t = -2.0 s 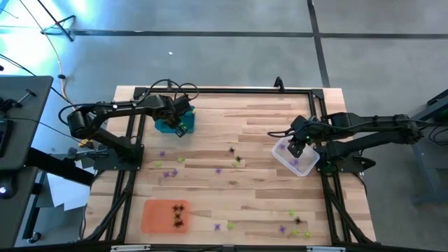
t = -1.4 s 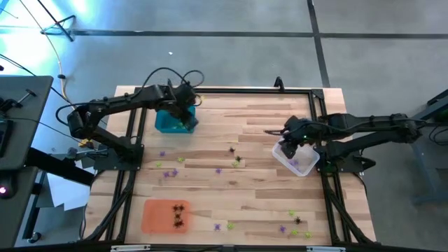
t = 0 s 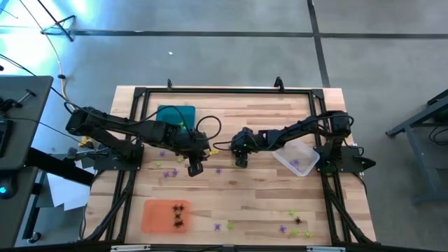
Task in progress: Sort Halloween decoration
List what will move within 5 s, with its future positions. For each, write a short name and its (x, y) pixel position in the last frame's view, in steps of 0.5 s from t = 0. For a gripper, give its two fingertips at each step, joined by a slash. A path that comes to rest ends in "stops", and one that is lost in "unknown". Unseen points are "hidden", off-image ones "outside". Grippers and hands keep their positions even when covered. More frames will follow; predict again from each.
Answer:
robot's left gripper: (206, 155)/(206, 159) (206, 155)/(206, 159) (204, 155)/(205, 159) (204, 151)/(204, 155) (221, 149)/(221, 153) (230, 145)/(231, 149) (234, 145)/(235, 149) (238, 147)/(238, 151) (238, 148)/(238, 148) (221, 149)/(221, 149) (189, 206)/(189, 206)
robot's right gripper: (232, 153)/(234, 147) (233, 152)/(233, 151) (235, 152)/(235, 152) (233, 151)/(233, 151) (237, 158)/(237, 158) (240, 153)/(240, 153) (240, 153)/(240, 153) (240, 152)/(240, 152) (240, 153)/(240, 153) (249, 155)/(250, 149) (255, 154)/(257, 147)

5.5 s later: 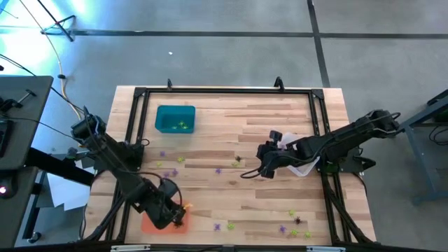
robot's left gripper: (172, 210)/(173, 210) (181, 207)/(184, 210) (217, 173)/(219, 177) (219, 166)/(221, 170) (218, 169)/(220, 173) (217, 166)/(220, 170) (215, 165)/(218, 170) (215, 167)/(216, 169) (215, 169)/(215, 169) (218, 166)/(218, 166) (220, 162)/(220, 162)

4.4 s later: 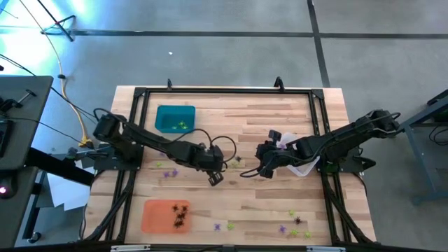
robot's left gripper: (217, 166)/(217, 166) (220, 164)/(220, 164) (224, 153)/(224, 153) (225, 149)/(225, 149) (226, 149)/(226, 149) (228, 144)/(228, 144) (230, 144)/(230, 144) (230, 143)/(230, 143) (230, 141)/(230, 141) (233, 142)/(234, 145) (211, 128)/(213, 132)
robot's right gripper: (255, 156)/(257, 149) (251, 156)/(253, 150) (248, 162)/(250, 156) (244, 155)/(247, 150) (244, 154)/(247, 150) (235, 144)/(238, 140) (230, 148)/(232, 144) (228, 149)/(230, 144) (229, 148)/(229, 147) (230, 148)/(230, 148) (269, 143)/(269, 143)

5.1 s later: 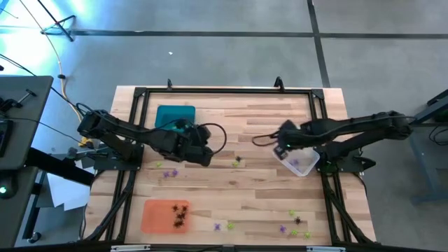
robot's left gripper: (204, 127)/(206, 131) (195, 130)/(198, 133) (195, 131)/(198, 135) (212, 146)/(214, 150) (211, 152)/(213, 156) (231, 150)/(232, 153) (240, 155)/(241, 159) (235, 153)/(236, 157) (235, 157)/(235, 157) (235, 151)/(235, 151) (222, 155)/(222, 155)
robot's right gripper: (283, 143)/(283, 143) (298, 150)/(298, 150) (295, 152)/(300, 148) (264, 153)/(267, 148) (249, 158)/(250, 152) (270, 162)/(273, 156) (280, 164)/(283, 159) stops

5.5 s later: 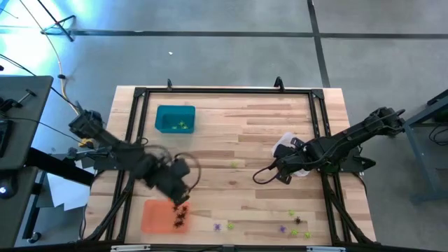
robot's left gripper: (184, 182)/(184, 182) (164, 194)/(164, 194) (168, 202)/(168, 202) (170, 212)/(170, 212) (168, 212)/(172, 216) (176, 197)/(180, 202) (224, 170)/(226, 175) (234, 160)/(235, 166) (232, 159)/(234, 165) (231, 162)/(233, 164) (238, 159)/(240, 163)

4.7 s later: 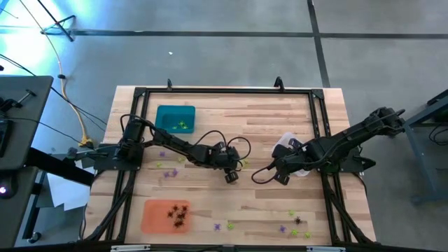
robot's left gripper: (234, 161)/(235, 164) (242, 157)/(244, 162) (246, 155)/(248, 161) (245, 157)/(247, 163) (241, 159)/(243, 165) (240, 162)/(241, 165) (240, 162)/(240, 163) (241, 162)/(241, 162) (241, 160)/(241, 160) (229, 143)/(229, 143) (195, 120)/(195, 120)

